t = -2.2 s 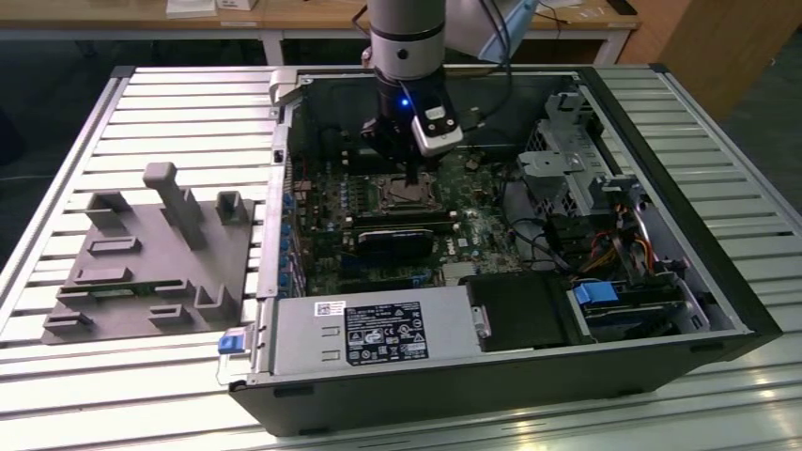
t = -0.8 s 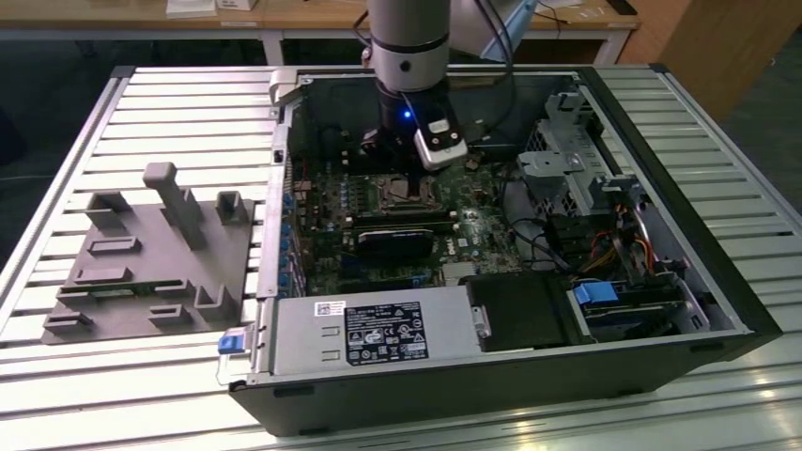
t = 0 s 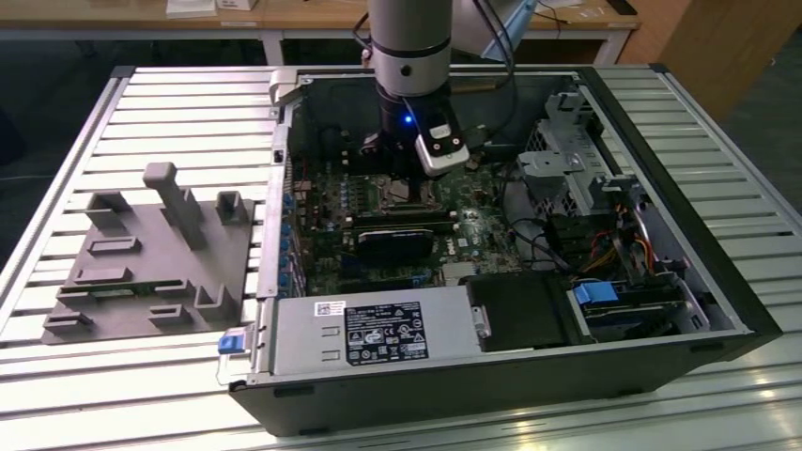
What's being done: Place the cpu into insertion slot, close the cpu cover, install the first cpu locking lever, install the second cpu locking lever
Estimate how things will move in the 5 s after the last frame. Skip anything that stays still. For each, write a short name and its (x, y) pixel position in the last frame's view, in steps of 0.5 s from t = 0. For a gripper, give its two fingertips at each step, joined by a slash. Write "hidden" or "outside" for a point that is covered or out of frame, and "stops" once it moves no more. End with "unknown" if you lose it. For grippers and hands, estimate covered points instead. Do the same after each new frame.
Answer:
gripper: (417, 196)/(417, 196) (417, 196)/(416, 196) (408, 198)/(407, 198) (406, 198)/(406, 198) (406, 197)/(406, 197) (407, 196)/(406, 196) (409, 199)/(408, 199) (408, 201)/(408, 201) stops

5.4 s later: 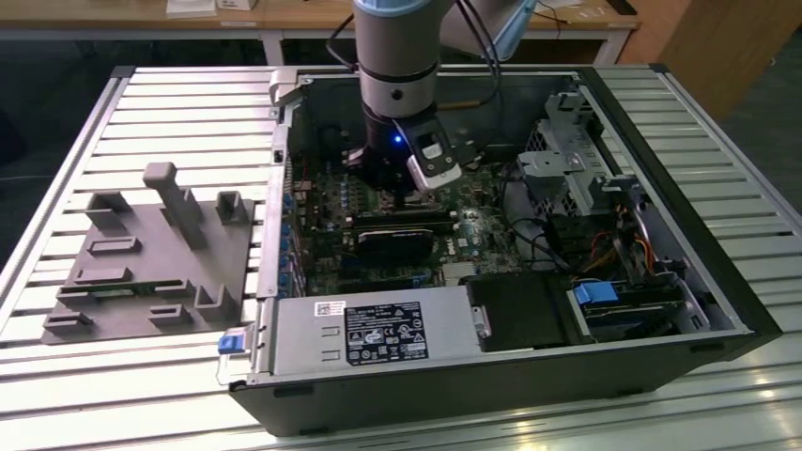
gripper: (401, 205)/(401, 205) (399, 205)/(398, 205) (397, 205)/(397, 205) (396, 206)/(396, 206) (395, 207)/(395, 207) (393, 208)/(393, 208) (390, 207)/(389, 207) (388, 207)/(387, 207) (384, 208)/(384, 208) stops

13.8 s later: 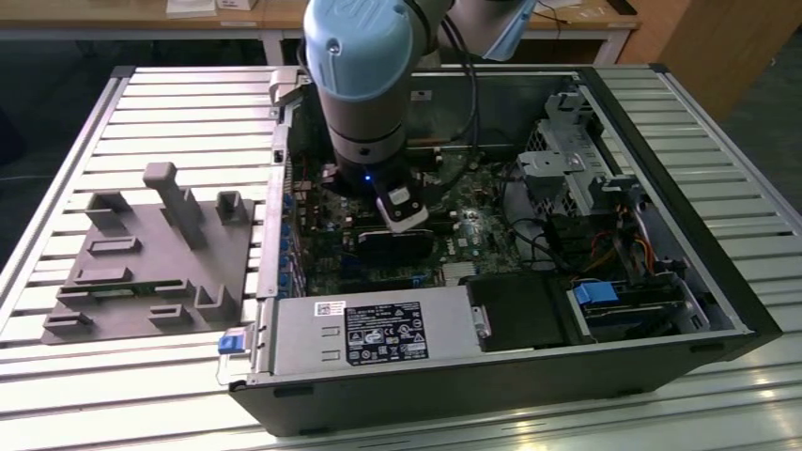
gripper: (378, 205)/(377, 205) (378, 200)/(377, 200) (379, 199)/(378, 199) (383, 201)/(382, 201) (394, 200)/(394, 200) (406, 200)/(406, 200) (411, 198)/(411, 198) (412, 195)/(411, 195) (412, 192)/(412, 192) stops

